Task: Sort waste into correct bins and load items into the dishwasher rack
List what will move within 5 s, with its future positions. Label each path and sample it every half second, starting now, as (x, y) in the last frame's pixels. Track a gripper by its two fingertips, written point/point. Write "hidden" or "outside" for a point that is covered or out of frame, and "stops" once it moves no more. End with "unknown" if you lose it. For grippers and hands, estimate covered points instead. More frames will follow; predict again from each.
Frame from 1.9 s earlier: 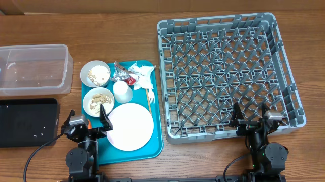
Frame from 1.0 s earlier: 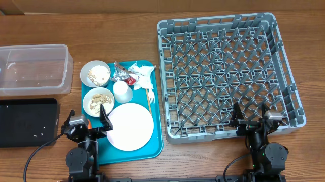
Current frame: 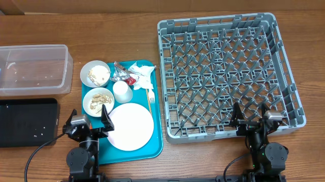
robot's left gripper: (76, 110)/(103, 105) (76, 110)/(103, 105) (92, 108)/(114, 106) (107, 105)/(128, 112) (88, 117)/(118, 125) (86, 112)/(115, 112) (88, 114)/(113, 106) (95, 105)/(120, 102) (98, 103)/(123, 105) (102, 104)/(125, 107) (108, 107)/(121, 110)

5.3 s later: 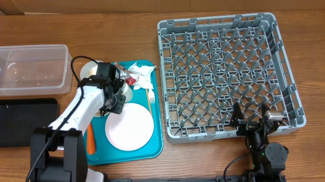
white bowl: (99, 102) (98, 102) (98, 103) (94, 102) (69, 100) (38, 107) (25, 111) (20, 110) (16, 109) (13, 110) (11, 111)
robot's left gripper: (110, 106)/(119, 108) (109, 106)/(115, 107) (111, 107)/(111, 107) (108, 105)/(108, 105) (93, 90)/(93, 90) (41, 95)/(41, 95) (29, 100)/(29, 100) (16, 105)/(16, 104) (14, 104)/(14, 103) (5, 113)/(5, 113) (4, 111)/(4, 111)

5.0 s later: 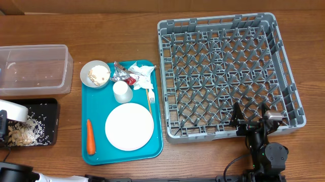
white bowl: (11, 111) (15, 107) (17, 105) (28, 103) (48, 86) (73, 91) (87, 98) (91, 101) (94, 104) (97, 104) (96, 102)
robot's left gripper: (4, 111)/(4, 111) (8, 106)/(8, 106) (9, 105)/(9, 105) (21, 102)/(21, 102) (49, 74)/(49, 74) (93, 87)/(93, 87) (98, 96)/(98, 96) (106, 98)/(106, 98) (100, 100)/(108, 99) (96, 81)/(109, 79) (91, 78)/(105, 76)

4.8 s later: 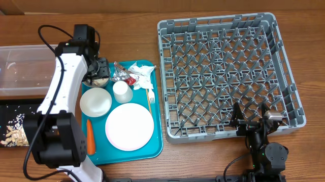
grey bowl: (95, 74) (95, 74) (94, 74) (92, 75) (90, 79) (89, 78) (89, 75) (59, 86) (43, 96) (30, 107) (18, 112)
robot's left gripper: (90, 77)/(105, 74) (96, 79)/(109, 78) (99, 81)/(108, 79) (101, 82)/(105, 81) (102, 78)/(102, 78) (101, 75)/(101, 75) (101, 71)/(101, 71) (74, 74)/(74, 73) (33, 89)/(33, 89) (22, 101)/(22, 101) (11, 104)/(11, 104)

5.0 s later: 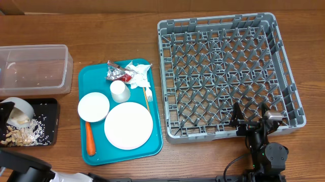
grey bowl: (18, 112) (22, 108) (25, 104) (22, 106) (17, 112) (12, 118) (14, 111) (14, 106) (16, 106) (29, 95) (50, 77)
robot's left gripper: (11, 104)/(11, 104) (14, 102)/(14, 102) (21, 100)/(21, 100) (18, 103)/(18, 103) (10, 113)/(10, 113) (6, 116)/(6, 116) (11, 112)/(10, 112) (7, 109)/(7, 109) (4, 108)/(4, 108) (26, 95)/(26, 95) (55, 77)/(55, 77)

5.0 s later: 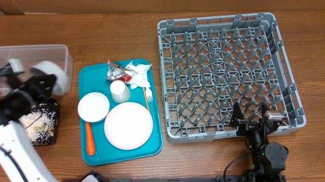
grey bowl: (50, 77) (76, 65) (82, 74) (89, 76) (92, 76) stops
robot's left gripper: (55, 77)/(55, 77) (90, 68)/(90, 68) (95, 73)/(95, 73) (100, 78)/(102, 78) (95, 75)/(101, 75) (74, 75)/(98, 69) (56, 93)/(87, 78) (67, 128)/(96, 112) (81, 140)/(105, 123) (73, 131)/(97, 115) (77, 129)/(99, 114)

